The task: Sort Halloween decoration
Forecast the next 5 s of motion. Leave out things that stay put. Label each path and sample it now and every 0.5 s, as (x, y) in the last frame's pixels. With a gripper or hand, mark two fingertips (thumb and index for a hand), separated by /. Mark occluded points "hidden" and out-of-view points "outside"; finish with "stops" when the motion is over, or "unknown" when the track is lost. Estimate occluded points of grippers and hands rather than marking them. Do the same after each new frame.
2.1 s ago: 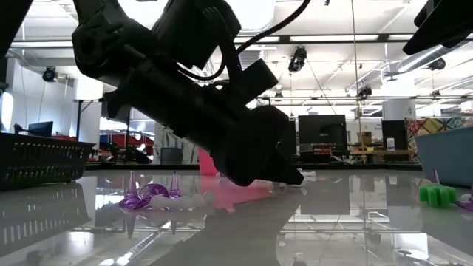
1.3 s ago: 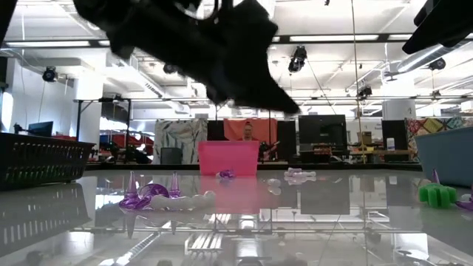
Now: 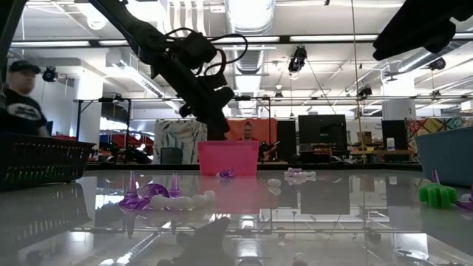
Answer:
green plastic toy teeth: (438, 195) (438, 195) (438, 195) (438, 195) (438, 195) (438, 195) (438, 195) (442, 195) (431, 195) (407, 195) (353, 175)
hand on the left: outside outside (120, 155)/(123, 160) (149, 151)/(153, 157) outside (256, 140)/(268, 146) (267, 140)/(281, 145) (295, 137)/(311, 143) (311, 137)/(325, 143) stops
hand on the right: outside outside outside outside outside outside (331, 144)/(330, 152) (360, 141)/(358, 150) outside outside outside
robot's left gripper: (225, 129)/(226, 129) (231, 108)/(234, 107) (228, 49)/(230, 46) (207, 15)/(206, 9) outside stops
robot's right gripper: (375, 49)/(375, 57) (364, 58)/(366, 68) (379, 64)/(380, 76) (387, 79)/(380, 86) (412, 135)/(391, 134) (432, 143)/(405, 141) (441, 171)/(400, 164) (437, 180)/(397, 172) (440, 192)/(399, 183) (417, 191)/(394, 186) (402, 203)/(390, 200)

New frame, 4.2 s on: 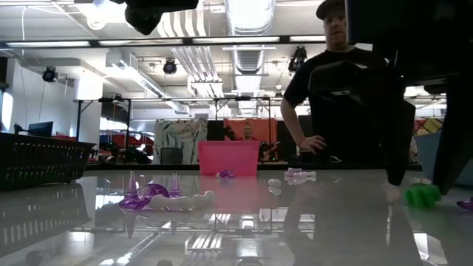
green plastic toy teeth: (422, 195) (398, 195) (323, 162) (248, 129) (175, 103) (102, 78) hidden hidden hidden hidden hidden
hand on the left: (311, 137)/(326, 144) (311, 137)/(326, 144) (312, 137)/(327, 145) (313, 138)/(328, 145) (314, 138)/(329, 146) (315, 139)/(330, 146) (316, 139)/(330, 146) (316, 139)/(330, 146) (316, 139)/(330, 146) (312, 140)/(326, 148) (297, 147)/(303, 155)
robot's left gripper: (195, 2)/outside (195, 2)/outside outside outside outside outside outside outside outside outside outside
robot's right gripper: (429, 190)/(395, 183) (410, 198)/(392, 193) (381, 191)/(379, 190) (268, 140)/(267, 139) (152, 60)/(153, 61) (100, 76)/(101, 76) (71, 78)/(72, 78) (64, 95)/(78, 97) (147, 109)/(152, 110) (247, 94)/(247, 96) (335, 63)/(332, 68)

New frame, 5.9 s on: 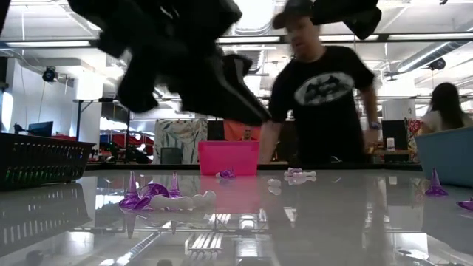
white toy bone: (274, 183) (274, 183) (275, 183) (277, 183) (277, 166) (271, 140) hidden hidden hidden hidden hidden
hand on the left: (268, 160)/(263, 167) outside outside (386, 121)/(391, 131) (438, 107)/(441, 115) (472, 99)/(472, 106) outside outside (378, 161)/(372, 167) (372, 154)/(367, 161) (374, 139)/(370, 148)
hand on the right: (365, 140)/(367, 151) (349, 138)/(353, 149) (356, 126)/(363, 136) (379, 114)/(389, 123) (409, 109)/(418, 115) outside outside outside outside (458, 117)/(455, 126) outside
robot's left gripper: (266, 120)/(261, 123) (276, 158)/(268, 166) (278, 178)/(271, 186) (275, 181)/(270, 187) (269, 181)/(269, 181) (251, 110)/(251, 110) (221, 90)/(221, 90) (219, 118)/(219, 118) (221, 115)/(223, 117) (223, 81)/(224, 80) (222, 41)/(222, 37)
robot's right gripper: (312, 12)/(312, 20) outside/(308, 8) outside/(306, 6) outside/(307, 5) outside/(307, 5) outside/(304, 5) outside/(305, 6) (306, 3)/(306, 9) (306, 4)/(306, 9) (302, 10)/(302, 15) (296, 17)/(297, 23)

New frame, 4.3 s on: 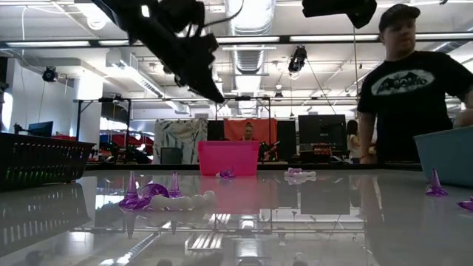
purple toy witch hat: (436, 184) (436, 184) (436, 184) (436, 184) (436, 184) (436, 184) (436, 184) (436, 184) (425, 168) (409, 133) (399, 60)
hand on the left: (371, 160)/(365, 167) (373, 145)/(369, 153) (377, 134)/(375, 143) outside outside outside outside outside outside outside outside
robot's left gripper: (219, 102)/(221, 102) (224, 53)/(224, 50) (217, 24)/(216, 19) outside outside outside stops
robot's right gripper: (304, 8)/(304, 13) (296, 18)/(297, 23) (296, 17)/(297, 23) (304, 45)/(305, 50) (375, 111)/(371, 112) (433, 140)/(418, 140) (445, 172)/(423, 168) (434, 174)/(426, 172) (433, 169)/(433, 169) (406, 121)/(406, 121) (396, 42)/(396, 42)

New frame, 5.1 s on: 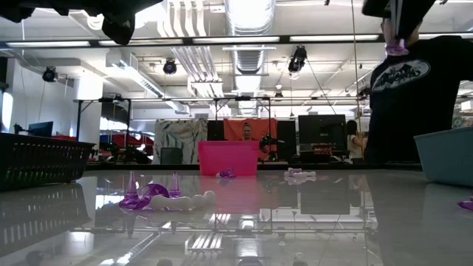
purple toy witch hat: (397, 46) (446, 89) hidden hidden hidden hidden hidden hidden hidden hidden hidden
robot's left gripper: outside outside outside outside outside (186, 19)/(183, 9) (220, 87)/(221, 83) (223, 138)/(225, 138) (214, 153)/(217, 157) (222, 162)/(226, 168) (226, 169)/(230, 175)
robot's right gripper: (402, 38)/(402, 38) (454, 83)/(454, 83) outside outside (458, 110)/(454, 111) (377, 49)/(376, 52) (329, 22)/(329, 26) (324, 18)/(323, 22) (324, 21)/(323, 25) stops

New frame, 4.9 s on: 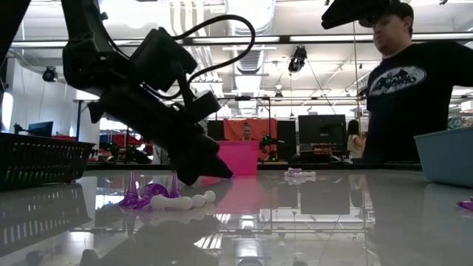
purple toy witch hat: (225, 174) (225, 174) (226, 172) (238, 119) (244, 44) (249, 26) (249, 18) stops
robot's left gripper: (224, 169)/(228, 175) (225, 171)/(228, 175) (227, 170)/(227, 170) (237, 130)/(237, 130) (242, 42)/(242, 42) (246, 21)/(246, 21) (246, 13)/(246, 13) (246, 10)/(246, 10) (246, 10)/(246, 10) (246, 11)/(246, 11) (246, 15)/(247, 8)
robot's right gripper: (324, 22)/(323, 26) (324, 22)/(323, 26) (324, 22)/(323, 26) (318, 30)/(317, 34) (306, 20)/(305, 24) (280, 17)/(281, 18) (260, 9)/(263, 11) (252, 24)/(255, 25) (249, 27)/(250, 27) stops

